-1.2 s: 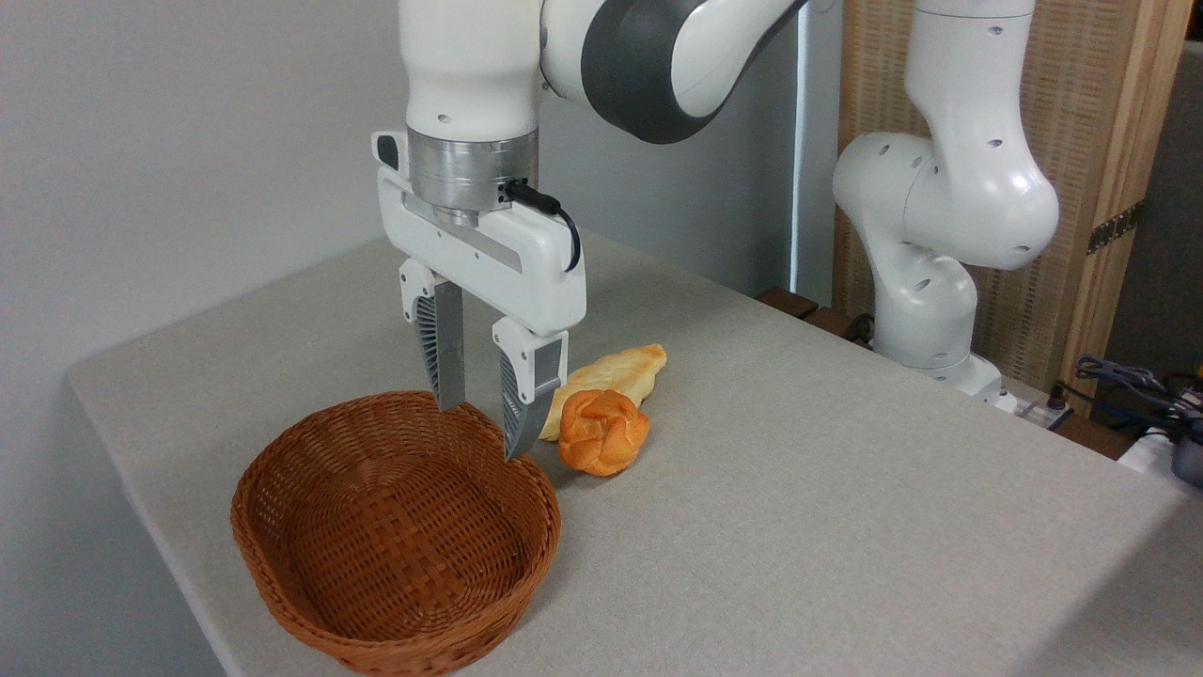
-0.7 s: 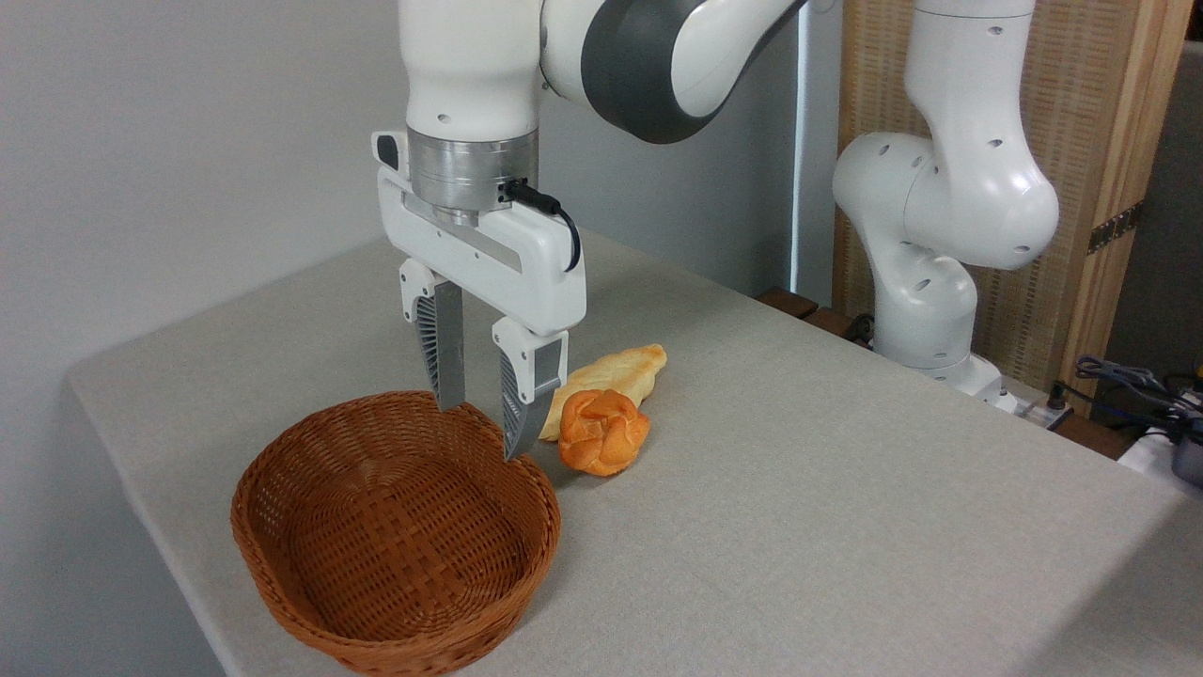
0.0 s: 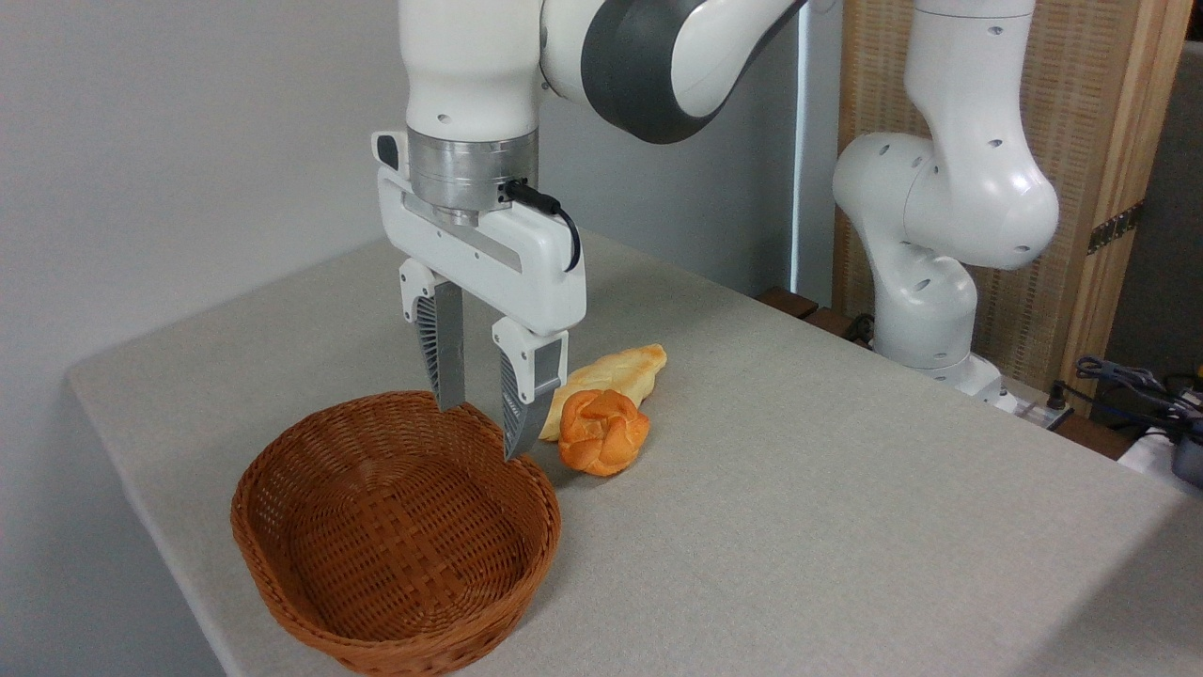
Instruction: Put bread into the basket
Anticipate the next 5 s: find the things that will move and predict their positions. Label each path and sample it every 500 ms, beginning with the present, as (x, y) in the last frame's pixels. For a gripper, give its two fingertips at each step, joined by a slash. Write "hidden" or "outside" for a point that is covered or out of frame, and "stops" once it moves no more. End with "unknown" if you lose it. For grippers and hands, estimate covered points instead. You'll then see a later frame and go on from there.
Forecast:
round orange bread roll: (603, 433) (603, 433) (603, 433) (603, 433) (604, 433) (605, 435) (605, 436) (605, 438) (581, 411) (491, 418) (432, 448)
robot gripper: (447, 410)/(509, 459) (447, 410)/(509, 459) (454, 409)/(516, 458) (479, 408)/(539, 457) (559, 409)/(612, 456) (591, 415)/(640, 458) (594, 419)/(633, 455) (597, 424)/(627, 452) (575, 395)/(603, 421) (487, 404)/(515, 432) (429, 438)/(457, 470)

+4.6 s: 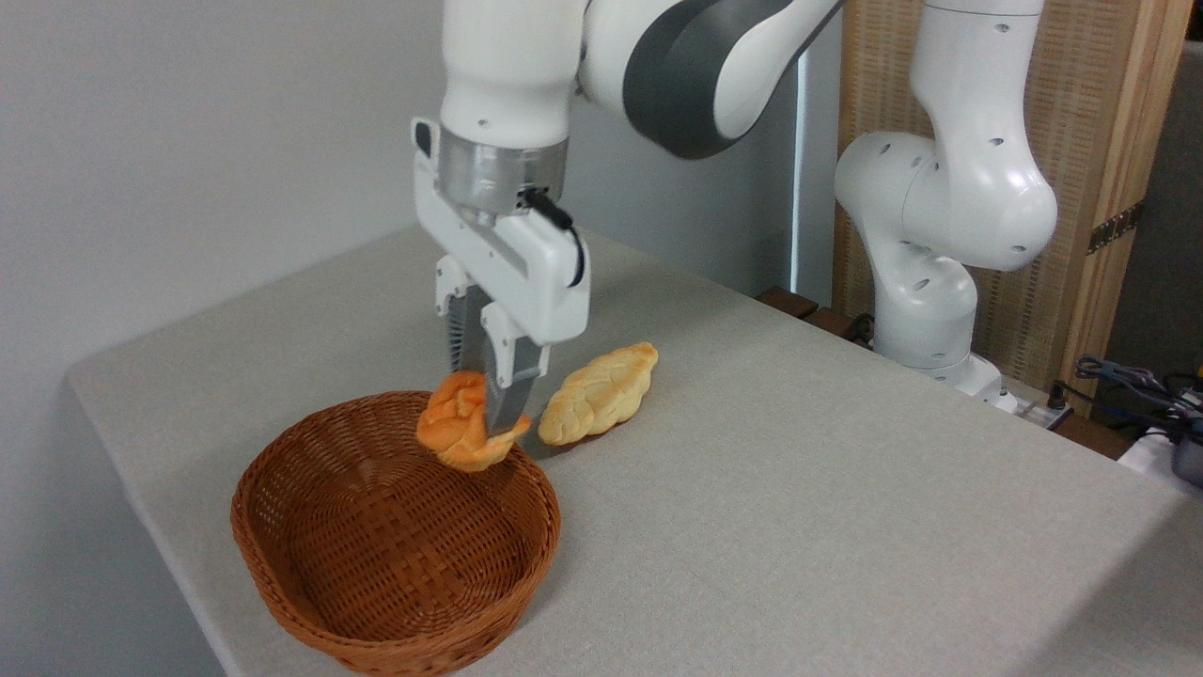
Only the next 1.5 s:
round orange bread roll: (470, 421) (423, 454) (397, 509) (409, 512)
robot gripper: (466, 408)/(494, 436) (419, 446)/(447, 479) (404, 435)/(436, 489) (392, 423)/(441, 478)

